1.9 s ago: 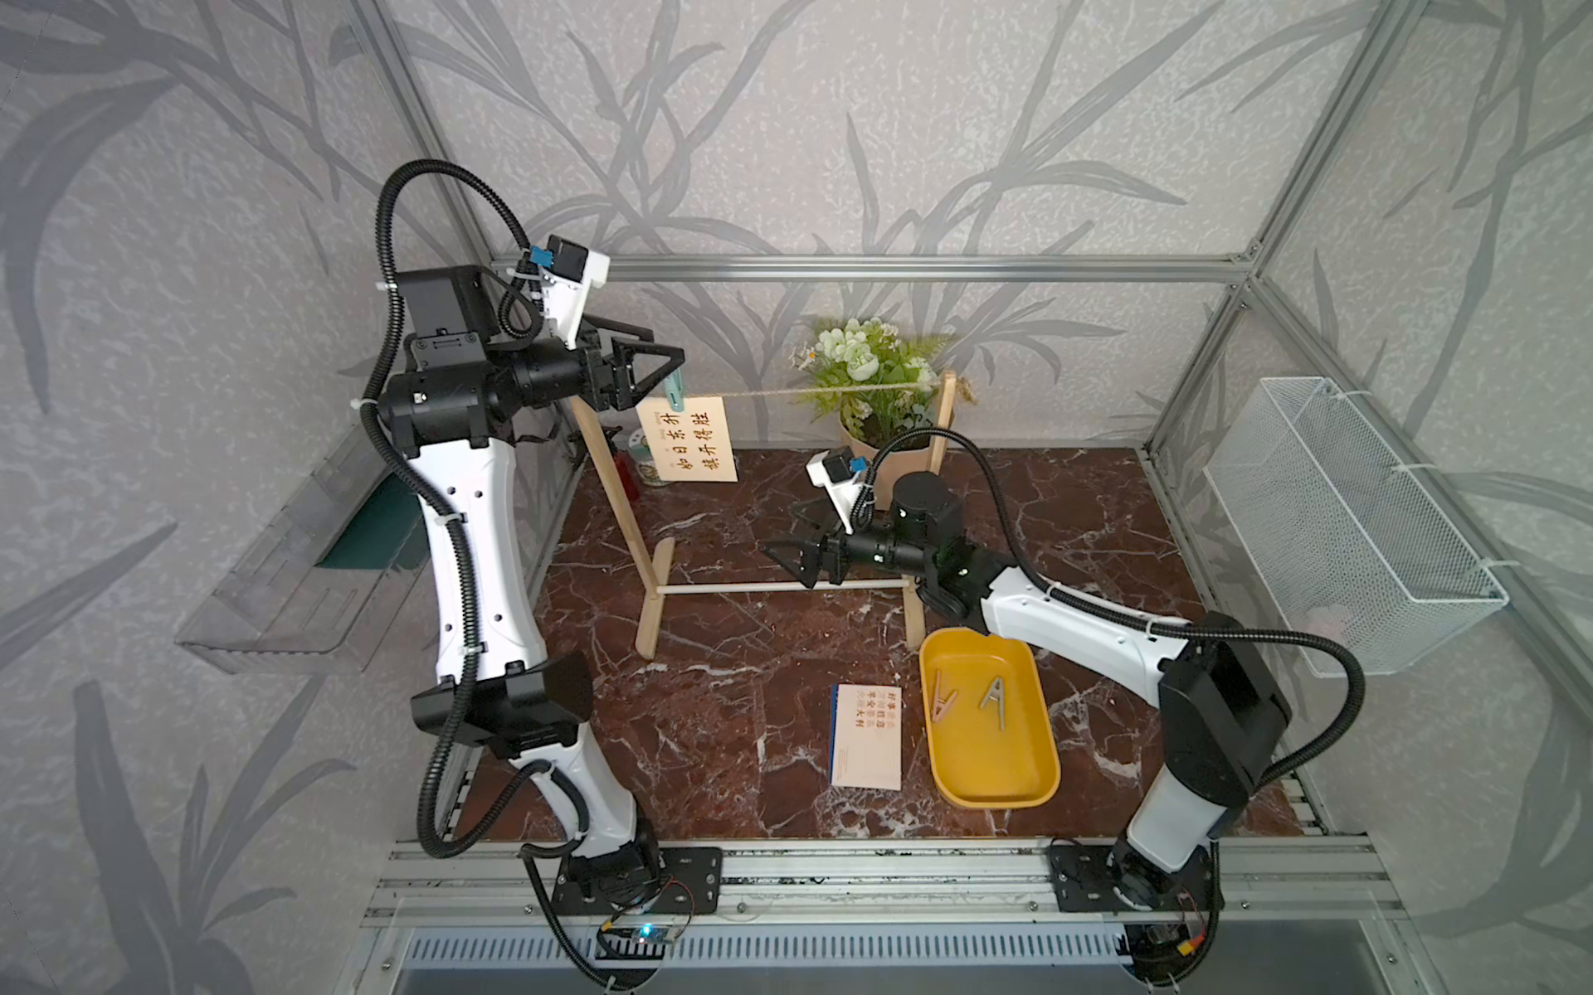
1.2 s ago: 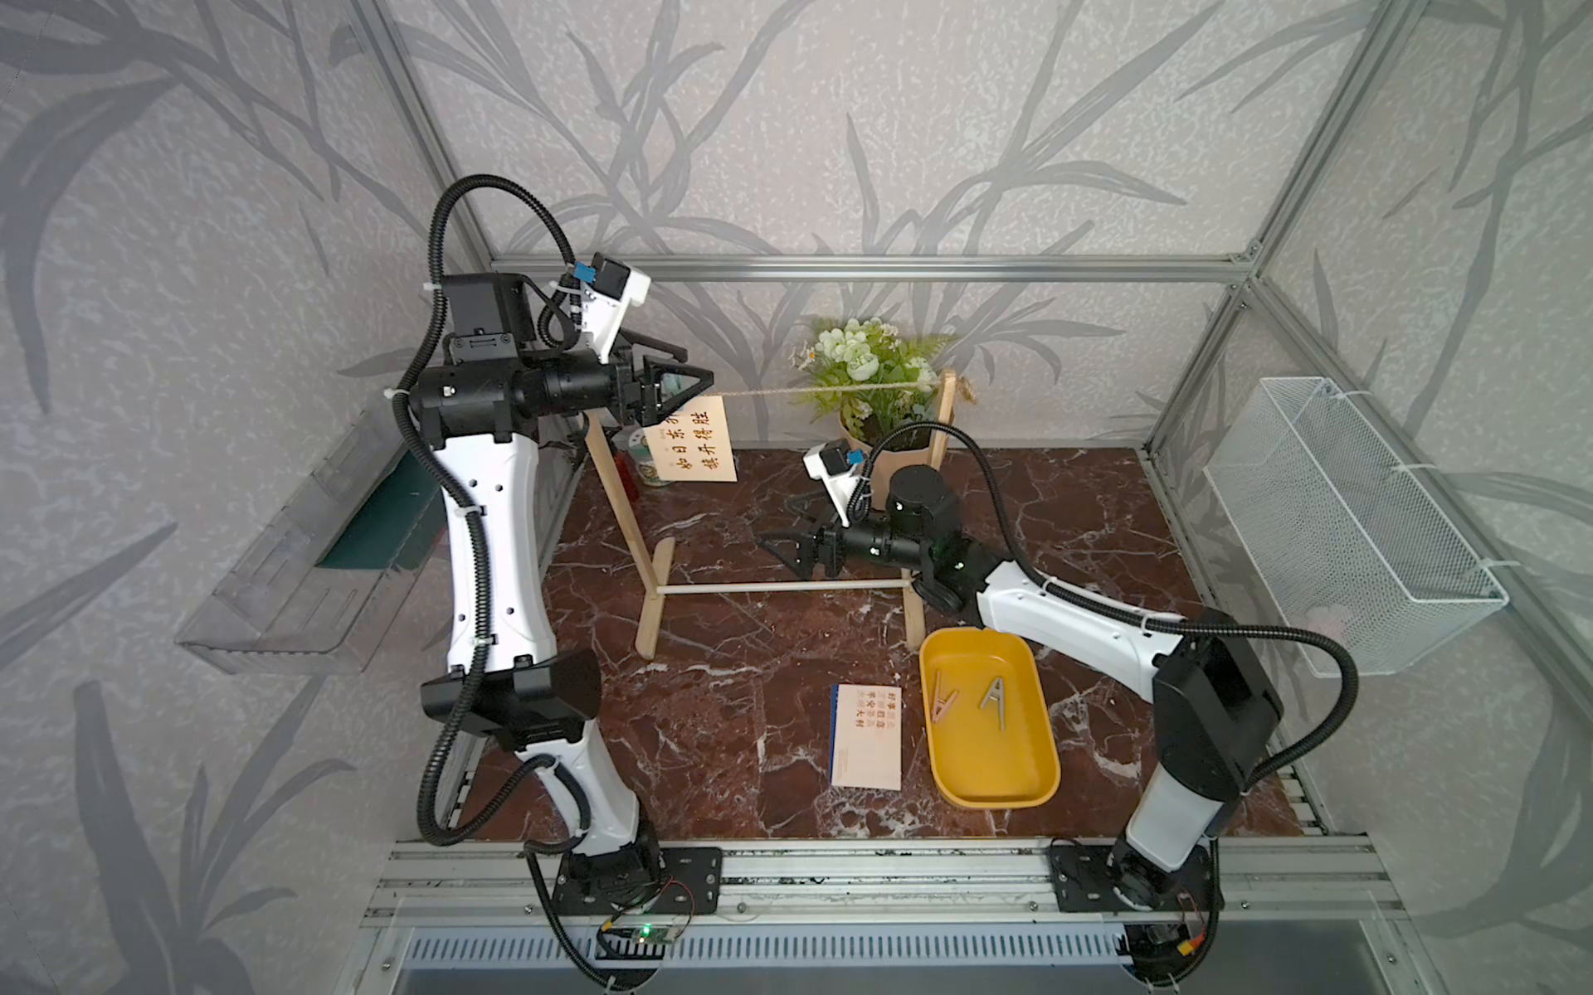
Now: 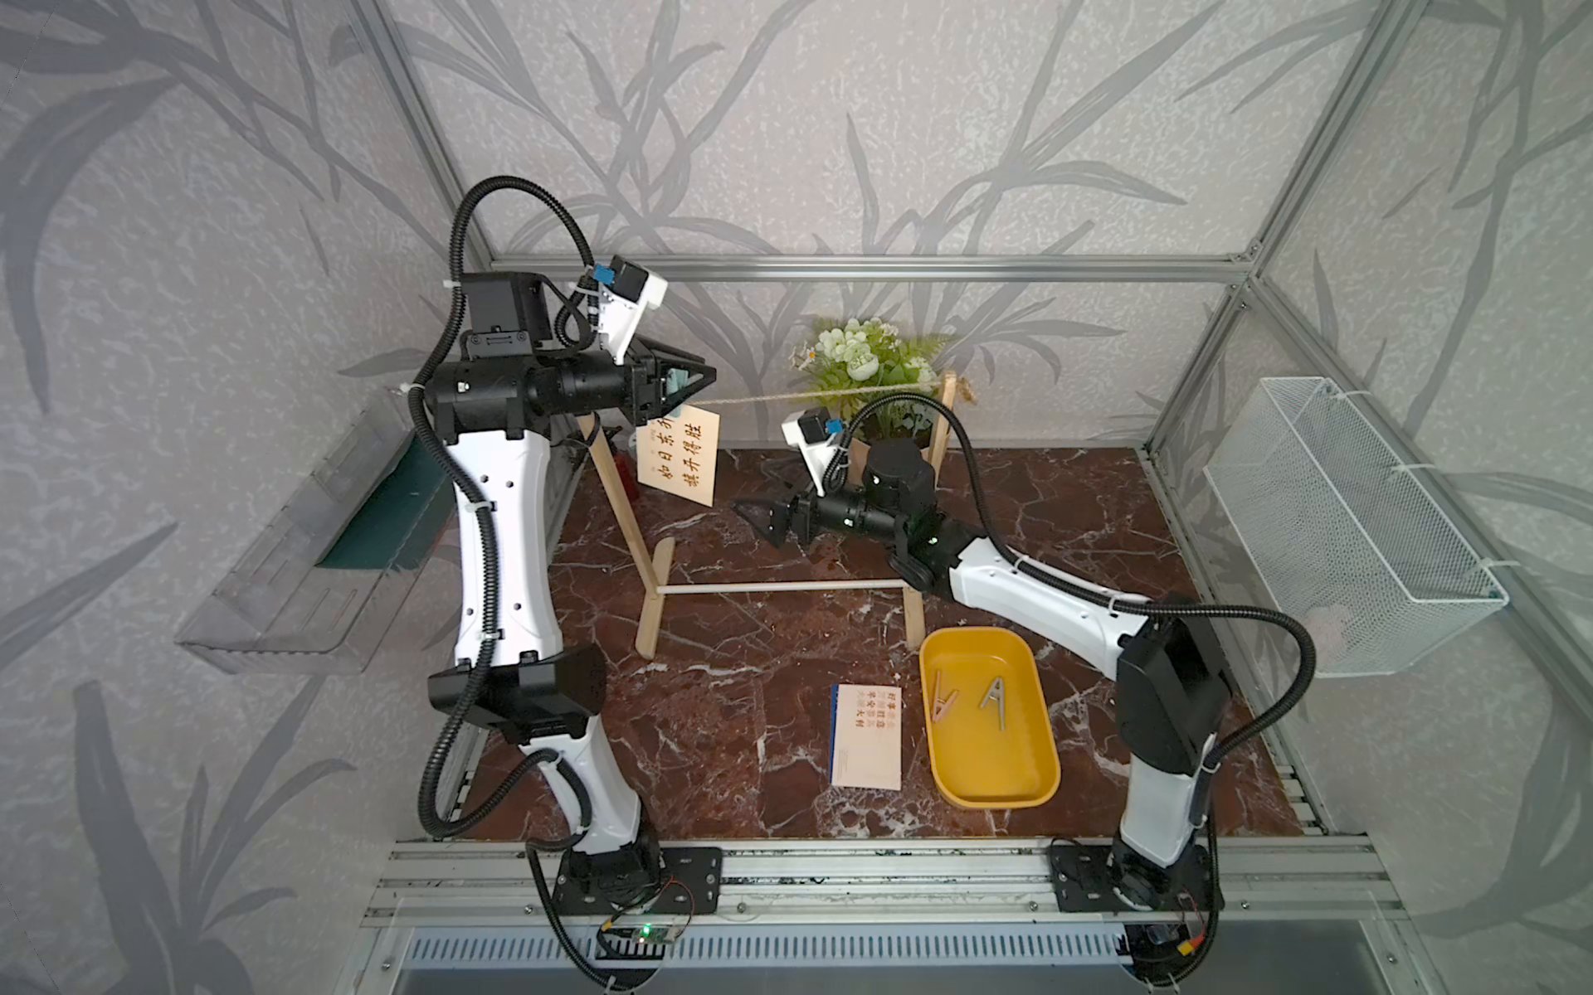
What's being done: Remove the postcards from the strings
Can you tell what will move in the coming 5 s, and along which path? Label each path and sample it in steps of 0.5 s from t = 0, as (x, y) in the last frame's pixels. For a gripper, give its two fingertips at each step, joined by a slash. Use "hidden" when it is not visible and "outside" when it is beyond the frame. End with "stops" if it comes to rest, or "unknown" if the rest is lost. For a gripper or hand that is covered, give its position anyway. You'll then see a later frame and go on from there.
robot's left gripper: (705, 363)/(716, 373) (707, 362)/(717, 371) (701, 353)/(723, 373) (687, 347)/(712, 369) (675, 346)/(698, 366) (669, 343)/(693, 363) (666, 333)/(691, 352) (684, 344)/(705, 362) stops
robot's right gripper: (729, 503)/(758, 469) (689, 469)/(714, 439) (687, 451)/(695, 442) (691, 439)/(695, 434) stops

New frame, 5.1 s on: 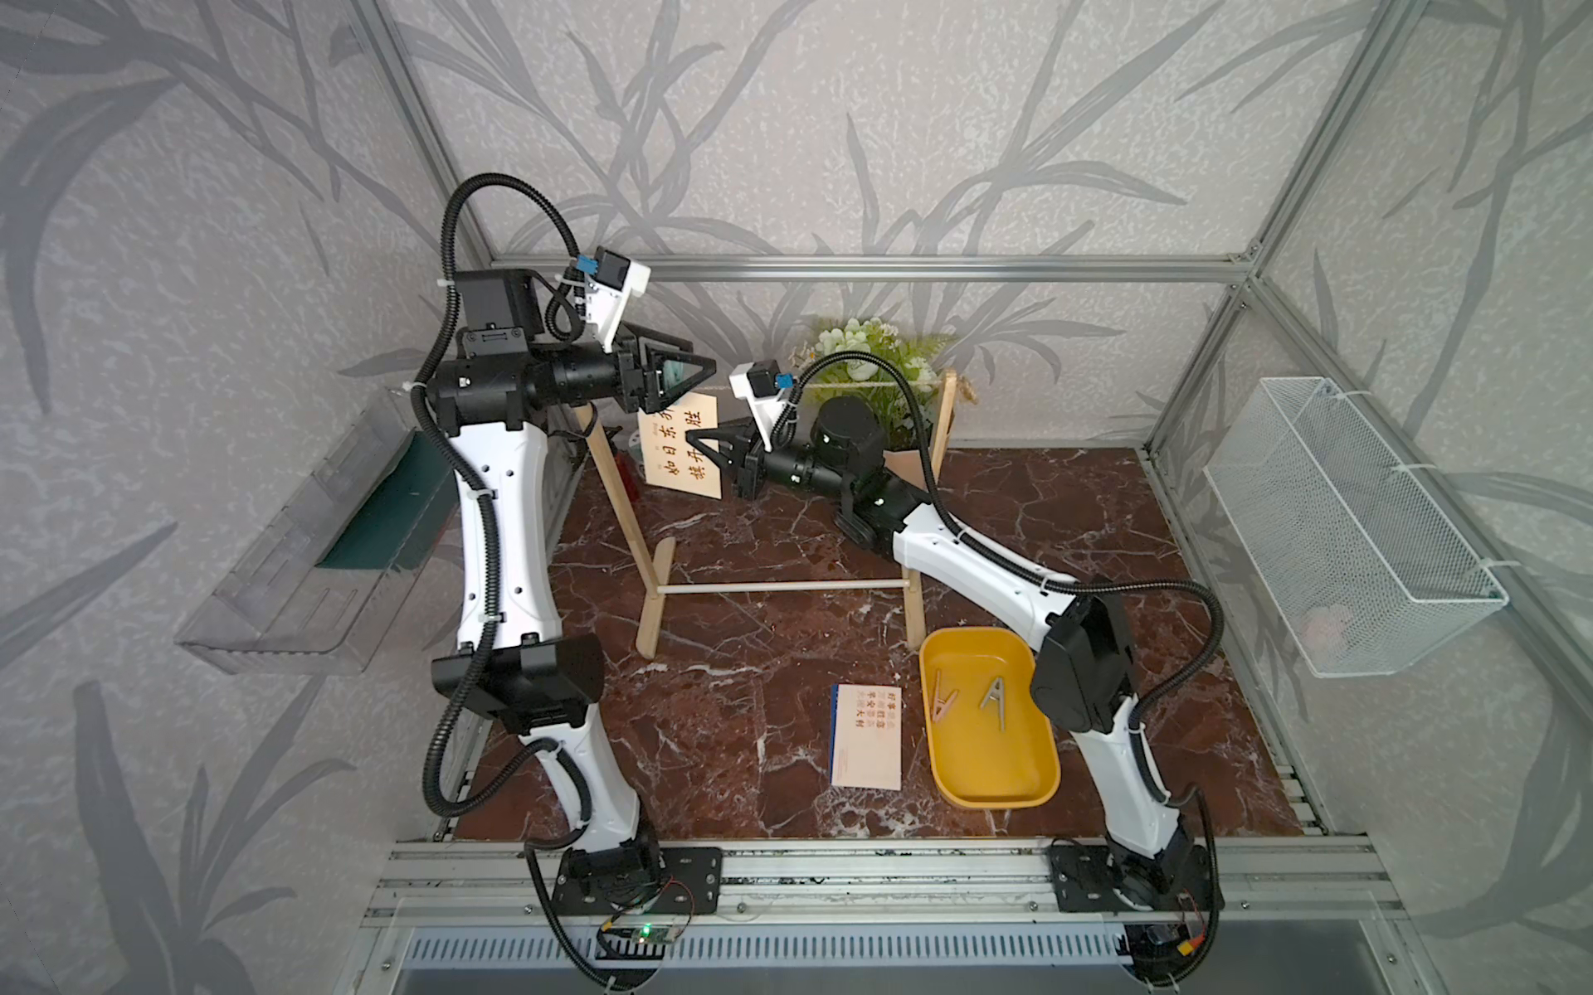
cream postcard with Chinese characters: (680, 443) (687, 441) (689, 439) (691, 435) (693, 431) (694, 428) (692, 430) (690, 431) (695, 442) (718, 494) (739, 531)
teal clothespin: (672, 388) (672, 386) (672, 386) (674, 381) (677, 372) (680, 366) (680, 361) (680, 357) (685, 395) stops
robot's left gripper: (694, 346)/(715, 365) (698, 355)/(707, 364) (693, 355)/(700, 361) (681, 343)/(698, 357) (682, 343)/(699, 359) (694, 347)/(705, 360) (695, 312)/(698, 320) (709, 298)/(709, 301) (710, 302)/(710, 303) (667, 293)/(666, 297) (598, 275)/(602, 272)
robot's right gripper: (689, 433)/(690, 432) (697, 426)/(698, 425) (699, 427)/(701, 426) (705, 425)/(706, 424) (705, 424)/(706, 423) (702, 417)/(703, 416) (701, 419)/(702, 418) (701, 423)/(702, 421) (703, 433)/(704, 432) (725, 491)/(726, 490) (723, 496)/(724, 495)

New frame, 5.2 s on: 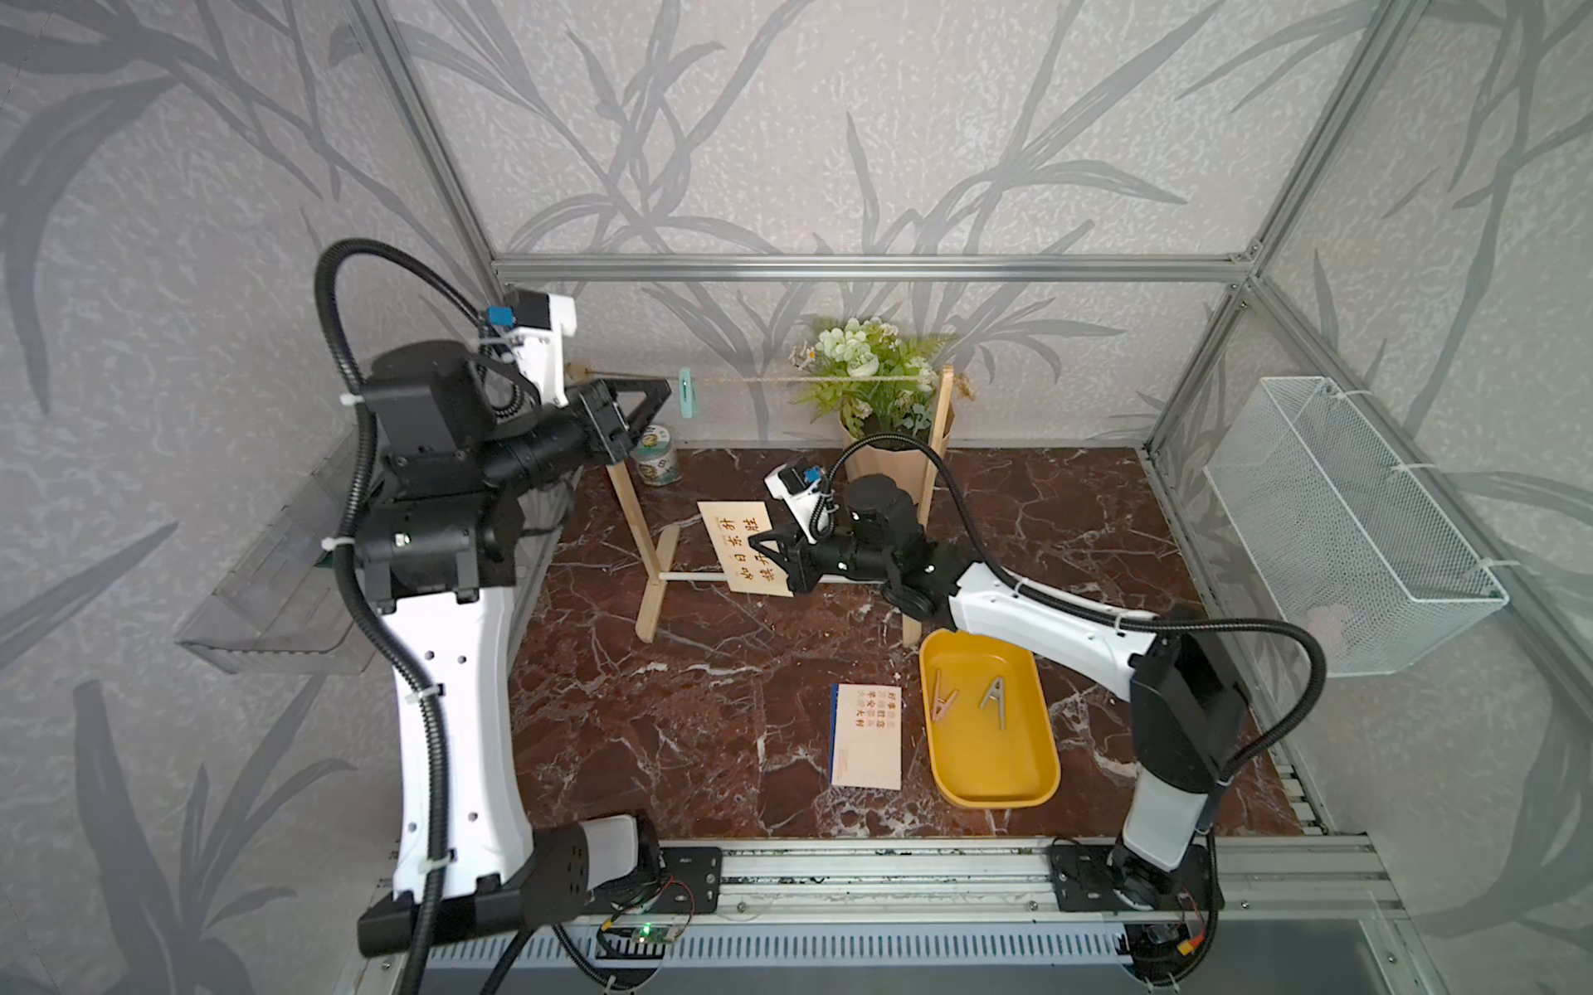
cream postcard with Chinese characters: (749, 547) (827, 670) (834, 749) stops
robot's left gripper: (655, 387)/(663, 386) (641, 482)/(683, 480) (657, 461)/(704, 462) (657, 465)/(704, 470) (629, 507)/(681, 512) (677, 541)/(722, 553) stops
robot's right gripper: (749, 544)/(750, 543) (829, 664)/(830, 663) (840, 696)/(873, 687) (830, 650)/(864, 625) (718, 484)/(753, 461) (689, 430)/(721, 404) (683, 418)/(716, 392) (678, 411)/(708, 390) (677, 383)/(697, 366) (670, 391)/(689, 377) (673, 390)/(683, 382)

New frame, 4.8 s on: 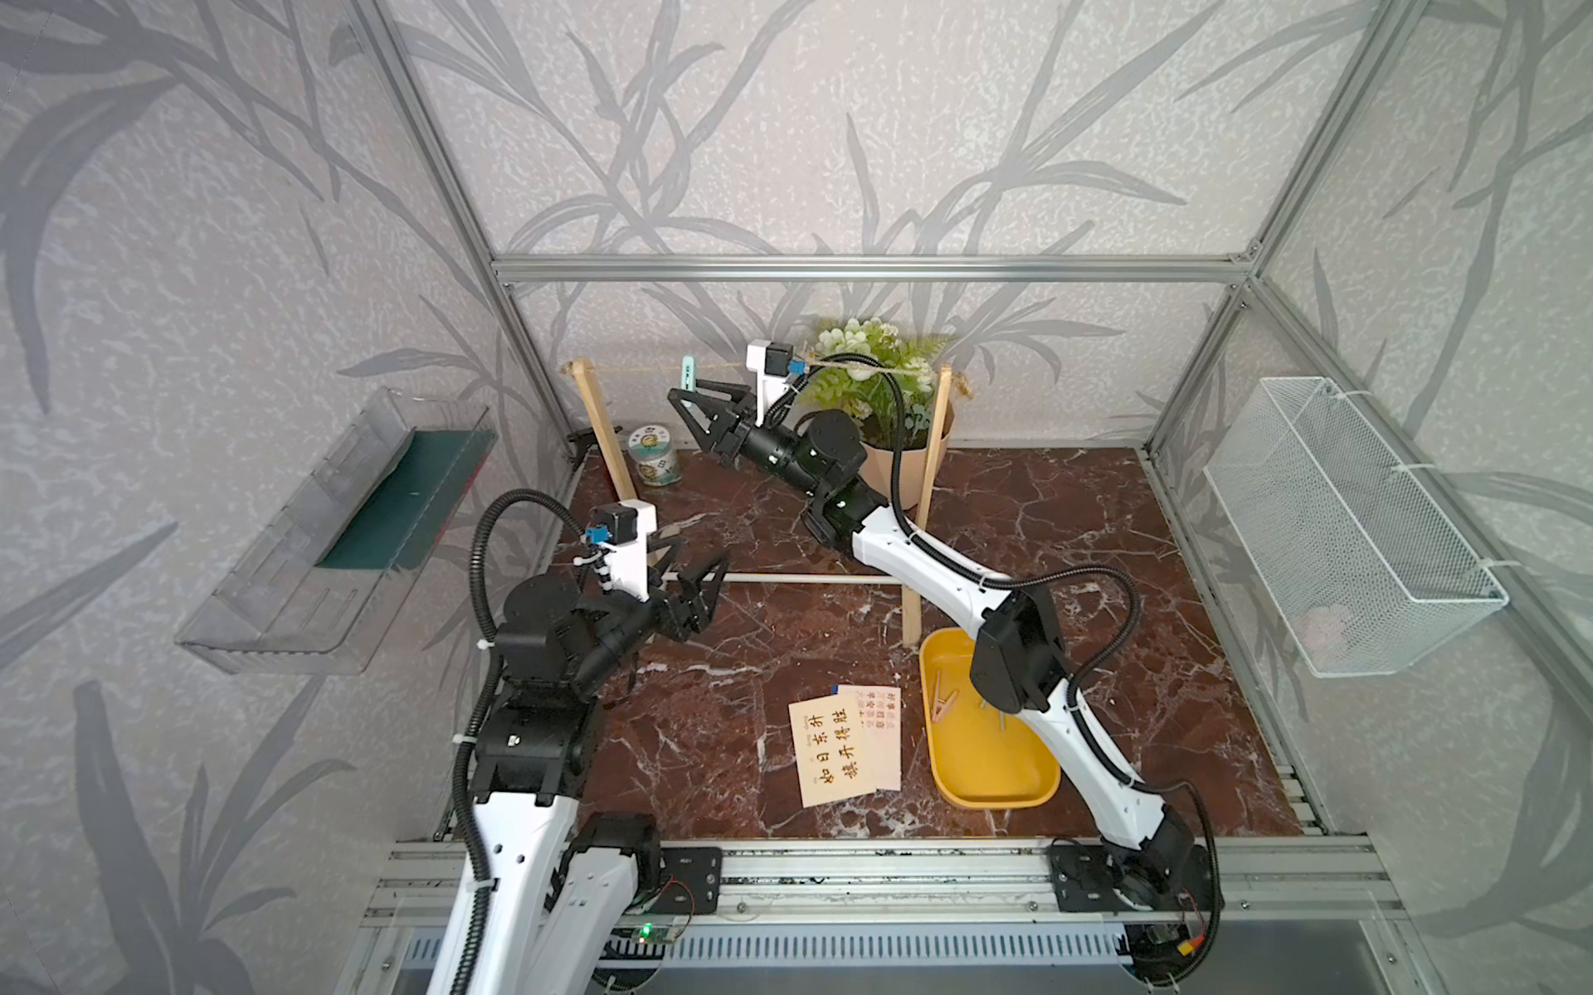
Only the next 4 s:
teal clothespin: (687, 378) (687, 376) (686, 395) (710, 464) (799, 555) (963, 647) (957, 690) stops
robot's left gripper: (682, 538)/(726, 554) (682, 538)/(726, 554) (682, 538)/(726, 554) (682, 539)/(725, 554) (692, 541)/(745, 557) (628, 600)/(696, 585) (576, 611)/(640, 584) (605, 601)/(666, 584) (610, 590)/(671, 575)
robot's right gripper: (673, 390)/(685, 380) (674, 388)/(681, 382) (674, 410)/(680, 405) (694, 467)/(700, 461) (797, 570)/(804, 560) (964, 666)/(974, 663) (952, 696)/(1009, 679) (1039, 601)/(1106, 602) (1051, 589)/(1116, 590)

